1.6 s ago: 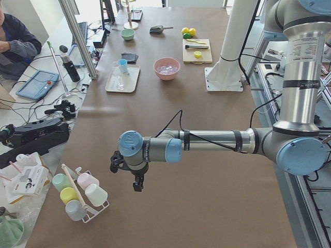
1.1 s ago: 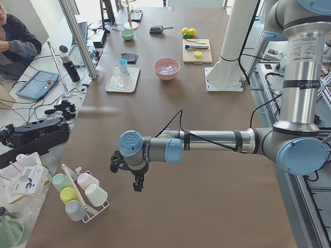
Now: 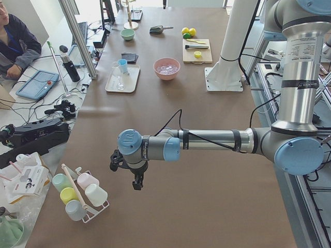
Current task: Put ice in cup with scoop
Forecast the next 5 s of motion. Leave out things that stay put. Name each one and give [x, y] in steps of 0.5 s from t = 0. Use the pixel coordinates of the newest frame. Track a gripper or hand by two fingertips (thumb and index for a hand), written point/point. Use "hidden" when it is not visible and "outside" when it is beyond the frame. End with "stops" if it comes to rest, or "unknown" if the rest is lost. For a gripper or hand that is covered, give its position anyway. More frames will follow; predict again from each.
metal scoop: [159, 29] [159, 29] [159, 29] [159, 29] [159, 29] [158, 29] [155, 26] [153, 23] [152, 24] [152, 25] [153, 30]
hand on the left: [10, 71]/[8, 77] [12, 72]/[11, 78] [15, 73]/[14, 79] [16, 73]/[16, 80] [16, 73]/[16, 80] [16, 73]/[16, 80] [16, 73]/[16, 80] [15, 72]/[15, 79] [9, 61]/[9, 67] [3, 50]/[2, 55] outside
robot's left gripper: [141, 186]/[145, 167] [140, 183]/[144, 165] [136, 168]/[143, 153] [133, 144]/[142, 132] [138, 122]/[149, 114] [144, 106]/[156, 99] [152, 90]/[164, 86] [157, 86]/[169, 83] [158, 82]/[170, 80] [158, 81]/[170, 81] [160, 80]/[172, 80]
robot's right gripper: [165, 10]/[166, 7] [166, 21]/[167, 17] [167, 27]/[169, 23] [168, 31]/[169, 27] [169, 32]/[169, 30] [169, 32]/[169, 32] [167, 30]/[167, 29] [164, 27]/[163, 26] [160, 24]/[159, 23] [159, 22]/[157, 21] [158, 25]/[156, 25]

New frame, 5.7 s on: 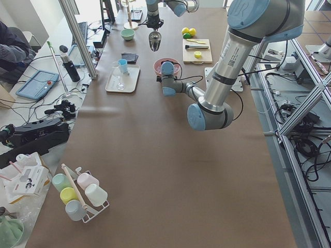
metal scoop: [155, 39] [159, 45] [160, 48] [161, 51] [163, 53] [165, 55] [166, 57] [165, 59] stops
robot's right gripper: [158, 31]/[155, 31] [161, 34]/[158, 34] [162, 37]/[159, 37] [163, 38]/[160, 38] [166, 39]/[163, 39] [168, 39]/[165, 39] [169, 41]/[167, 41] [167, 45]/[165, 46] [167, 50]/[164, 50] [166, 53]/[164, 53] [169, 54]/[167, 53]

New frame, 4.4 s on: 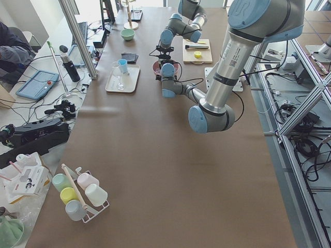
metal scoop: [164, 63] [165, 61] [166, 59] [167, 57] [168, 54] [163, 48] [152, 40] [145, 37] [139, 38] [133, 40] [132, 42]
hand on the left: outside [0, 52]/[0, 56] [0, 52]/[0, 56] [0, 50]/[0, 55] [0, 48]/[0, 53] [0, 46]/[0, 51] [0, 45]/[0, 50] outside outside outside outside
robot's left gripper: [160, 79]/[171, 80] [160, 80]/[171, 80] [160, 80]/[171, 81] [160, 80]/[171, 81] [160, 81]/[171, 81] [160, 81]/[171, 81] [158, 82]/[170, 82] [151, 87]/[164, 86] [140, 99]/[153, 96] [129, 118]/[142, 112] [136, 153]/[147, 141]
robot's right gripper: [166, 53]/[164, 52] [169, 54]/[166, 53] [169, 56]/[167, 55] [170, 59]/[167, 58] [172, 57]/[170, 56] [167, 49]/[165, 48] [160, 42]/[158, 41] [157, 39]/[156, 38] [152, 38]/[151, 37] [148, 39]/[147, 37] [148, 38]/[147, 37]

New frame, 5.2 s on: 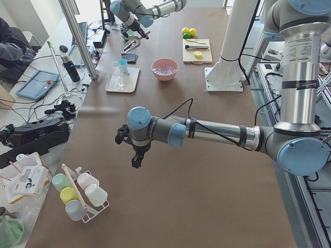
metal scoop: [133, 43] [134, 44] [134, 45] [134, 46] [137, 35] [140, 22] [149, 15] [157, 10] [157, 16] [157, 21] [156, 25]
hand on the left: outside outside outside outside outside [7, 49]/[6, 53] [14, 52]/[13, 57] [22, 56]/[20, 60] stops
robot's left gripper: [139, 165]/[147, 149] [145, 179]/[149, 160] [148, 185]/[149, 166] [149, 189]/[150, 170] [150, 190]/[150, 171] stops
robot's right gripper: [149, 39]/[148, 38] [151, 40]/[150, 38] [150, 39]/[149, 38] [149, 40]/[148, 38] [147, 35]/[145, 33] [154, 22]/[153, 21] [164, 11]/[164, 10] [171, 13]/[171, 12] [171, 19]/[170, 18] [169, 24]/[169, 23] [168, 29]/[168, 28]

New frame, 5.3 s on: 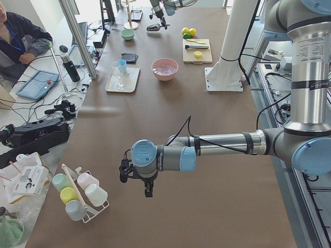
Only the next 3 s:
robot's right gripper: [167, 30]/[167, 29] [167, 31]/[167, 30] [167, 31]/[167, 30] [164, 31]/[164, 27] [157, 22]/[156, 16] [154, 1]/outside outside

